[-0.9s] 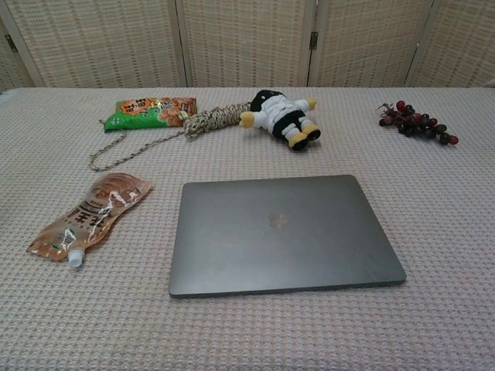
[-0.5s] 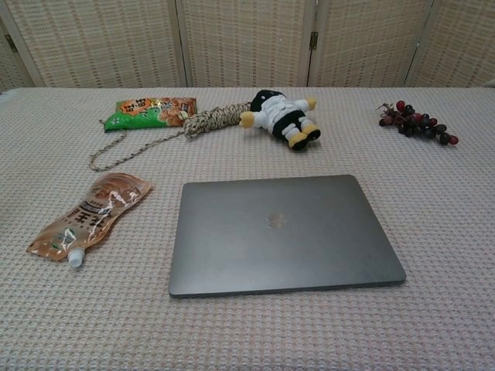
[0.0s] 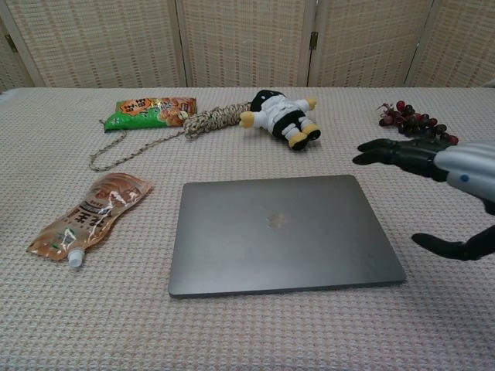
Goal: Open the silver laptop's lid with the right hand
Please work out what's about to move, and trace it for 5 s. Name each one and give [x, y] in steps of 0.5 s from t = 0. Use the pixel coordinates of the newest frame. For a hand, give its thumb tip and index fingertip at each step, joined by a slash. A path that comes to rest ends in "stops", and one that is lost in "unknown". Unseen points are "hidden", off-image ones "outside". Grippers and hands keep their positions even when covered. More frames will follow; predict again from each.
silver laptop: [282, 236] [282, 236] [282, 236] [282, 236] [279, 234] [275, 233] [275, 230] [275, 227] [272, 221] [271, 215] [270, 209]
right robot hand: [413, 237]/[353, 161] [299, 279]/[241, 219] [294, 292]/[236, 234] [289, 296]/[231, 240] [282, 294]/[225, 238] [275, 291]/[219, 236] [275, 288]/[220, 235] [272, 281]/[220, 233] [266, 261]/[215, 227] [261, 234]/[212, 204] [261, 211]/[213, 180]
left robot hand: outside outside outside outside outside outside outside outside outside [0, 232]/[31, 161] [23, 260]/[83, 196]

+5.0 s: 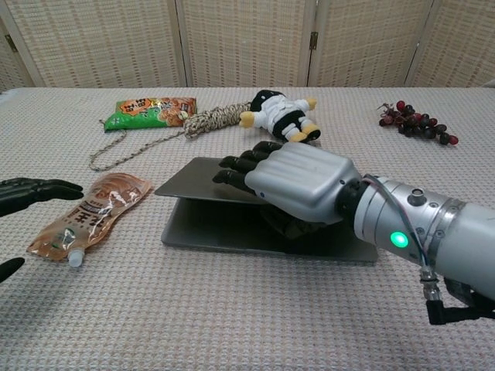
silver laptop: [270, 209] [268, 207] [265, 203] [264, 202] [265, 196] [266, 192] [268, 167] [271, 148] [270, 141] stops
right robot hand: [261, 211]/[213, 180] [258, 198]/[210, 168] [256, 188]/[211, 157] [254, 182]/[210, 149] [257, 183]/[215, 141] [261, 170]/[222, 128] [280, 114]/[244, 66] [303, 71]/[271, 36] [324, 53]/[294, 22] [342, 51]/[316, 14] [353, 52]/[327, 8]
left robot hand: [23, 260]/[83, 196] [101, 271]/[159, 219] [136, 274]/[188, 230] [143, 277]/[193, 236] [148, 277]/[196, 237] [149, 276]/[198, 237] [150, 276]/[199, 237] [149, 276]/[198, 237] [147, 277]/[196, 238] [147, 277]/[196, 237] [148, 272]/[198, 230]

